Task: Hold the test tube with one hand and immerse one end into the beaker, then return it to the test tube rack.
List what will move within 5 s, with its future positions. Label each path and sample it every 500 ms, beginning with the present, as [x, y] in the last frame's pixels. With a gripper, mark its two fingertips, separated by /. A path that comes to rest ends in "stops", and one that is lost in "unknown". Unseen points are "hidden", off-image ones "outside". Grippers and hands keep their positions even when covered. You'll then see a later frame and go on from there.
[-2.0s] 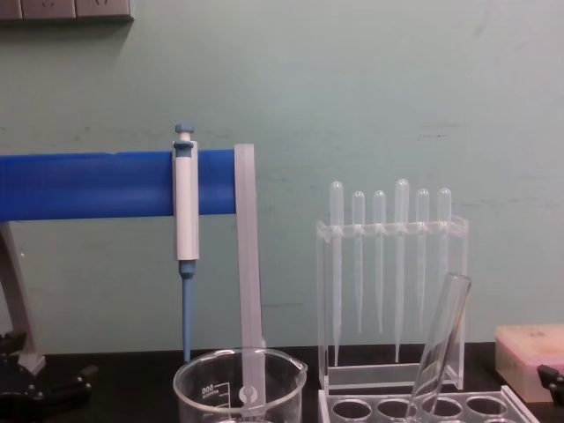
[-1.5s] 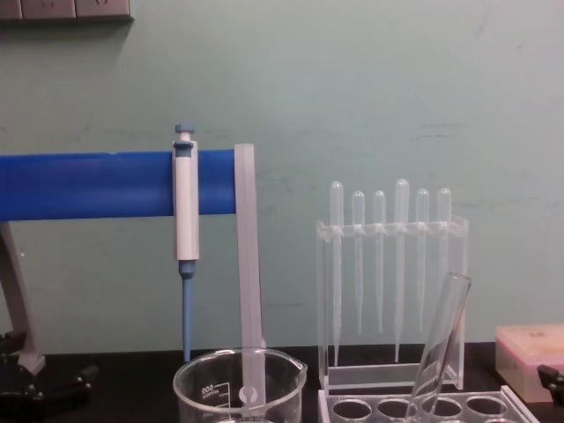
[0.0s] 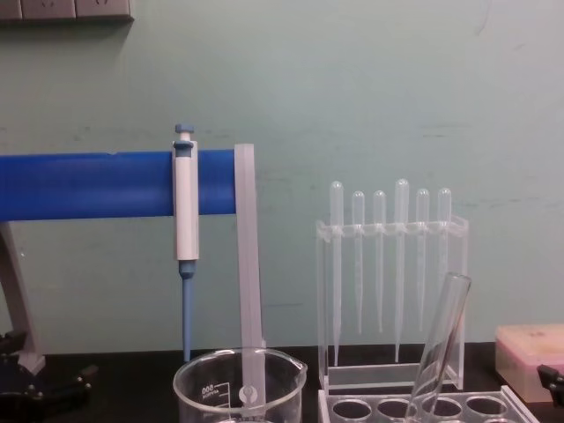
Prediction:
glass test tube: [426, 393] [426, 393] [426, 393] [426, 393] [426, 393] [426, 393] [426, 393] [426, 393] [426, 393] [429, 391] [427, 367]
robot's right gripper: [548, 375]/outside [548, 375]/outside [548, 375]/outside [552, 371]/outside outside [531, 394]/outside [428, 346]/[482, 333] [406, 329]/[461, 329] [397, 319]/[431, 320] [414, 315]/[427, 316] [407, 291]/[421, 289]

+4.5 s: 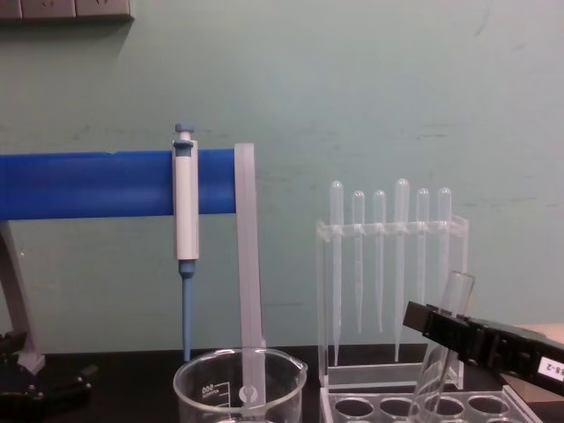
glass test tube: [429, 391] [427, 367] [426, 309] [425, 252] [419, 246] [363, 225] [283, 211] [241, 232] [232, 277] [232, 325] [238, 354]
robot's right gripper: [414, 315]/[427, 316] [407, 291]/[421, 289] [386, 238]/[400, 232] [390, 183]/[403, 179] [385, 177]/[398, 174] [331, 153]/[345, 150] [247, 142]/[263, 139] [200, 168]/[217, 164] [198, 212]/[215, 207] [198, 263]/[214, 257] [206, 293]/[222, 286]

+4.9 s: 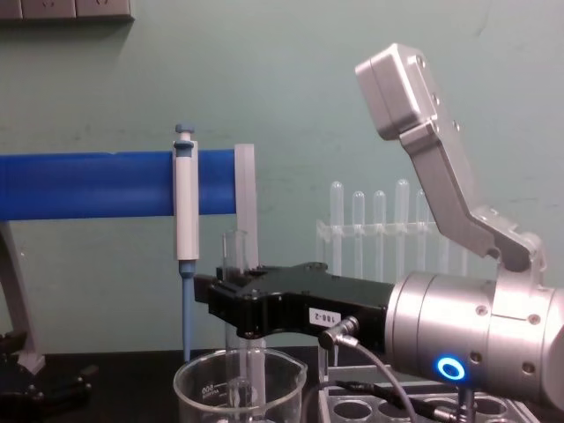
glass test tube: [238, 352] [239, 363] [241, 374] stops
robot's right gripper: [204, 288]/[221, 281] [207, 309]/[223, 302] stops

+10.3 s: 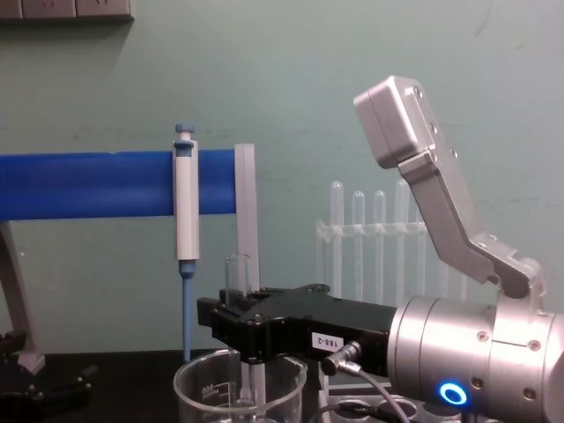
glass test tube: [241, 374] [241, 374] [241, 374] [241, 374] [241, 374] [241, 374] [241, 363] [256, 318] [296, 242] [341, 191] [404, 241]
robot's right gripper: [207, 311]/[223, 303] [207, 311]/[223, 303] [207, 311]/[223, 303] [207, 311]/[223, 303] [207, 311]/[223, 303] [207, 311]/[223, 303] [207, 311]/[223, 303] [208, 242]/[225, 236] [232, 138]/[248, 135] [315, 117]/[329, 114] [379, 175]/[392, 171]

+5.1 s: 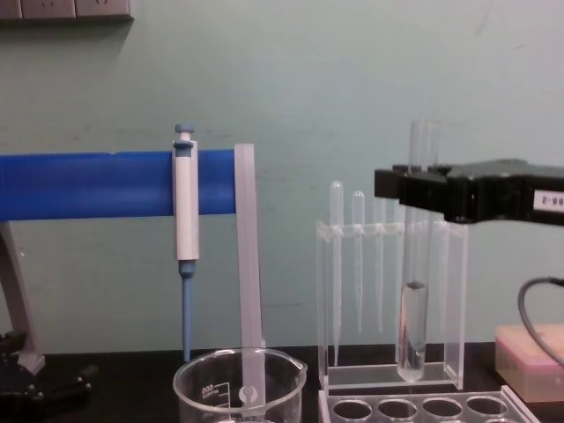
glass test tube: [417, 251] [420, 298] [418, 325] [415, 347] [412, 362] [411, 375] [409, 387] [391, 392] stops
robot's right gripper: [383, 184]/[396, 180] [387, 232]/[401, 227] [386, 258]/[399, 253] [383, 281]/[395, 275] [378, 298]/[391, 292] [376, 313]/[389, 306] [375, 326]/[391, 317] [386, 232]/[430, 215] [527, 246]/outside outside outside

